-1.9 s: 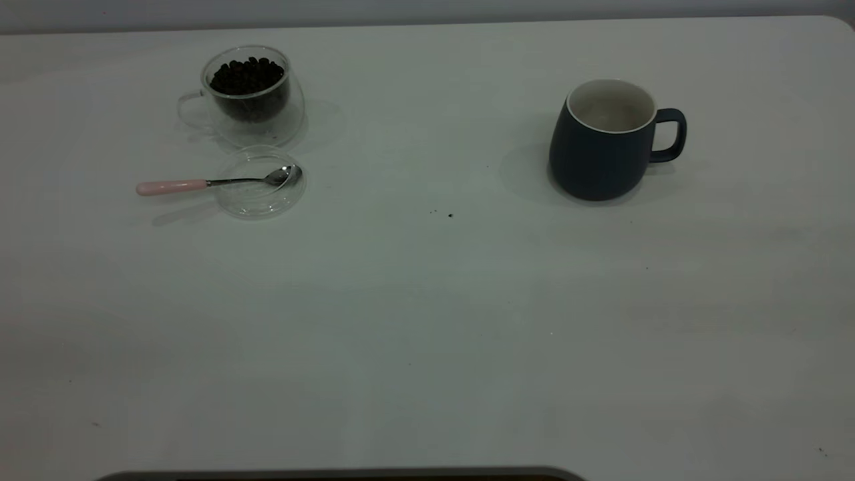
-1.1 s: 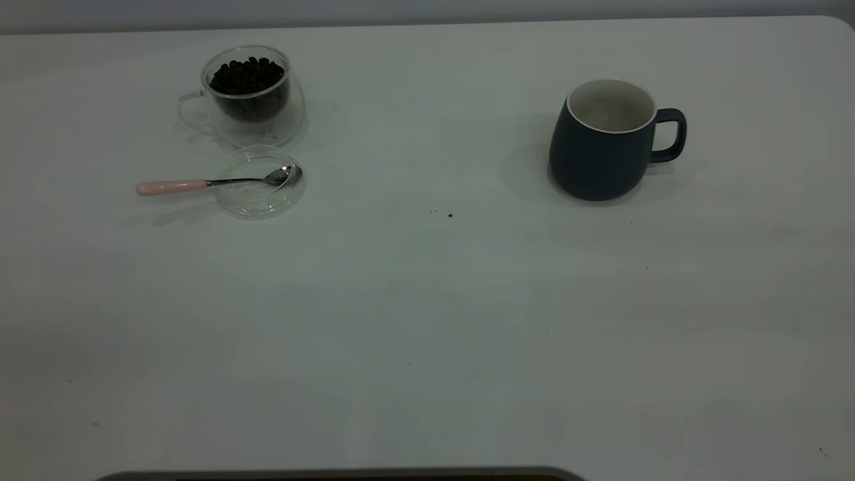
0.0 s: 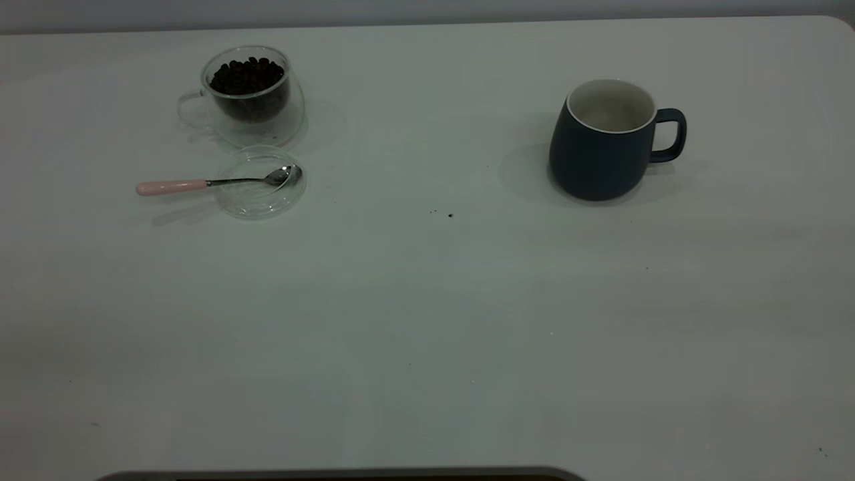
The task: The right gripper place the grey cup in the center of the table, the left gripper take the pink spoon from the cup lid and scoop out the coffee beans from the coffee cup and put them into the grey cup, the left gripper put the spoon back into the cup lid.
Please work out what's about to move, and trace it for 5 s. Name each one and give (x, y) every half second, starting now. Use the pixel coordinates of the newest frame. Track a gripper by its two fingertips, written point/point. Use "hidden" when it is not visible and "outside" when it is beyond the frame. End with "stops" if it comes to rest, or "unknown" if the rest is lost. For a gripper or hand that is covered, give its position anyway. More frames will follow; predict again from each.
dark grey mug: (611, 139) (611, 139) (611, 139) (611, 139) (611, 139) (610, 139) (602, 138) (563, 137) (505, 135) (458, 134) (457, 135)
robot's right gripper: outside outside outside outside (817, 38)/outside (764, 92)/(787, 58) (704, 132)/(699, 94) (642, 155)/(640, 118) (562, 156)/(563, 117) (500, 151)/(502, 112) (565, 90)/(586, 53)

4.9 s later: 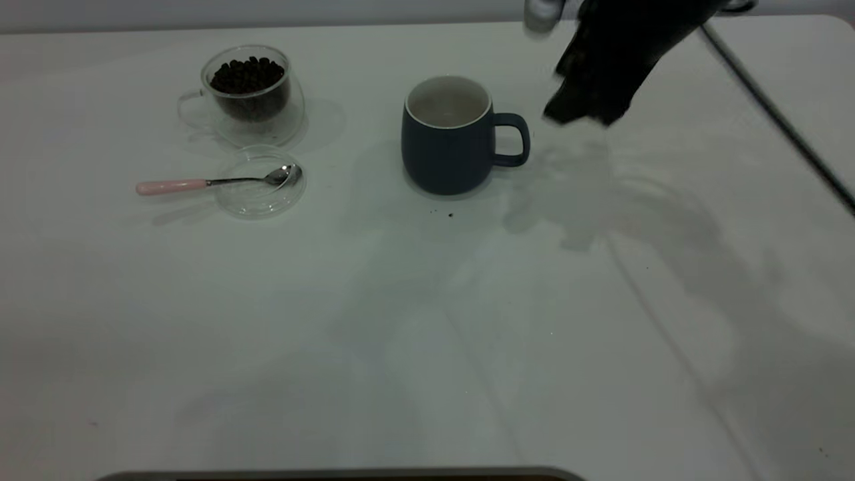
robot's left gripper: outside outside outside outside outside outside outside outside outside outside outside/(11, 161)
robot's right gripper: (553, 120)/(564, 81) (648, 154)/(700, 159) outside outside outside outside stops

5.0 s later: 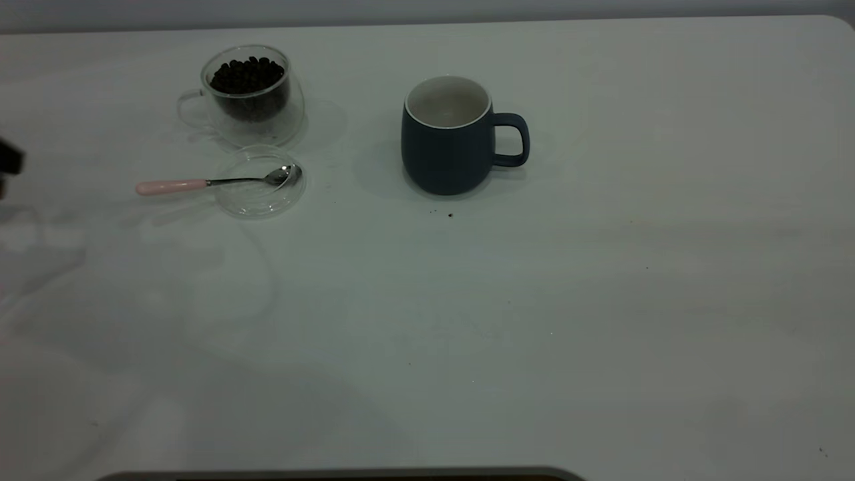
pink-handled spoon: (220, 182) (220, 182) (220, 182) (220, 182) (220, 182) (220, 182) (218, 175) (212, 157) (206, 139) (162, 5) (152, 56)
robot's left gripper: outside/(11, 161) (31, 221)/(60, 186) (40, 199)/(70, 164) (112, 211)/(139, 176) (145, 221)/(167, 185) (156, 215)/(177, 178) (166, 199)/(174, 183) (170, 181)/(173, 172) (143, 142)/(147, 132) outside (91, 55)/(95, 46)

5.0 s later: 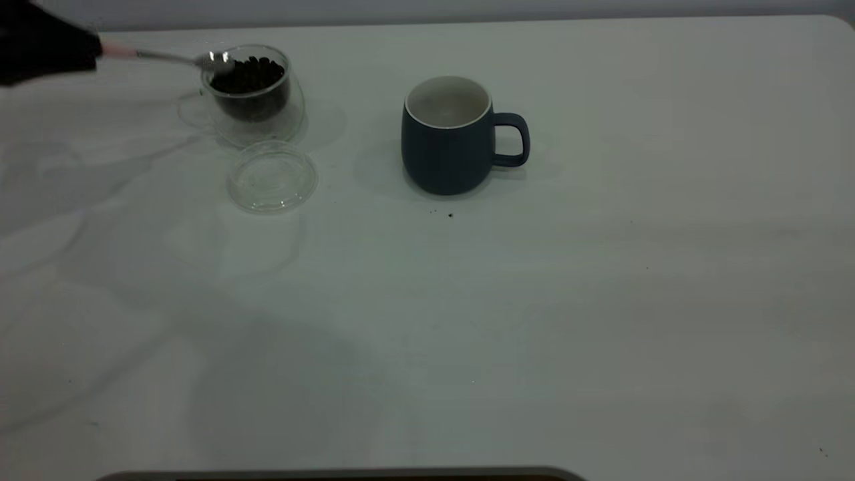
pink-handled spoon: (152, 56) (186, 81) (184, 82) (161, 83) (161, 81) (144, 69) (155, 56) (183, 49) (278, 60) (332, 62) (363, 74)
glass cup of coffee beans: (247, 96) (237, 98) (234, 99) (228, 101) stops
robot's left gripper: (91, 55)/(95, 46) (129, 88)/(133, 80) (142, 86)/(145, 77) (104, 92)/(107, 82) (106, 89)/(108, 78) (86, 80)/(87, 69) (78, 63)/(77, 52) (116, 62)/(115, 50) (211, 68)/(211, 57) (281, 73)/(283, 63) (304, 78)/(307, 68)

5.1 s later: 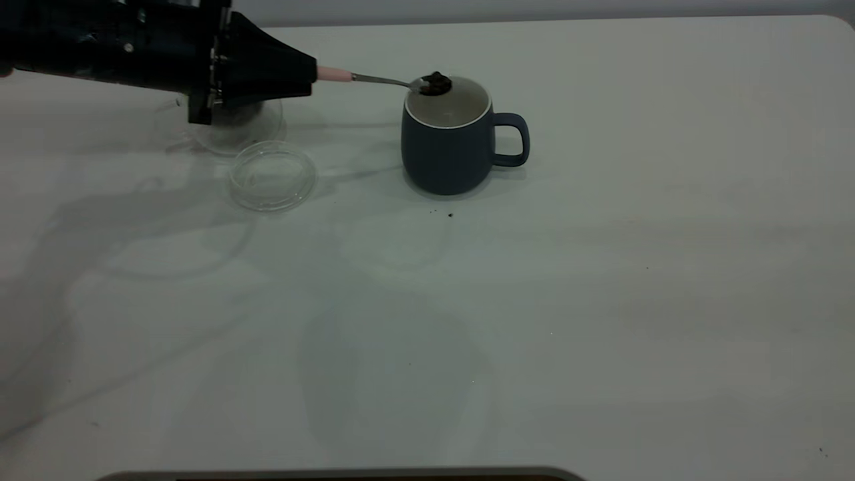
pink-handled spoon: (370, 79) (373, 81) (332, 73) (257, 58) (212, 104) (223, 162) (229, 175) (230, 180) (231, 183) stops
robot's left gripper: (314, 81)/(317, 72) (321, 88)/(325, 84) (325, 66)/(329, 64) outside (148, 93)/(153, 86) (166, 162)/(172, 155) (168, 177)/(174, 171) (166, 178)/(172, 172) (157, 189)/(174, 173) (124, 168)/(145, 142) outside

